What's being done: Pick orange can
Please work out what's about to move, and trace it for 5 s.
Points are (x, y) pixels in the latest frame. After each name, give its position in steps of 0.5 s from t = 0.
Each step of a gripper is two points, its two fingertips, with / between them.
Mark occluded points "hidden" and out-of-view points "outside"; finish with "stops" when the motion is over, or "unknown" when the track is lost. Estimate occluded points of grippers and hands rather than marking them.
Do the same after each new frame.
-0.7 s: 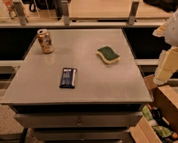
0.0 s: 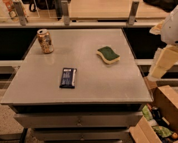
robot gripper: (151, 78)/(151, 31) (120, 68)/(122, 28) (90, 58)/(93, 24) (73, 56)/(78, 23) (56, 54)/(63, 22) (55, 55)/(64, 25) (55, 54)/(66, 26) (53, 52)/(63, 26) (49, 49)/(59, 25) (44, 47)/(53, 24) (41, 48)/(49, 25)

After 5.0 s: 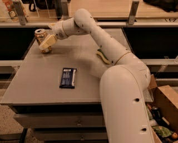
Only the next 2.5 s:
orange can: (43, 41) (44, 41) (43, 41) (43, 39) (43, 35) (44, 31)
robot gripper: (41, 48)/(49, 25) (40, 50)/(47, 31) (39, 48)/(45, 36) (39, 46)/(45, 34) (40, 42)/(46, 30) (41, 39)/(46, 26)

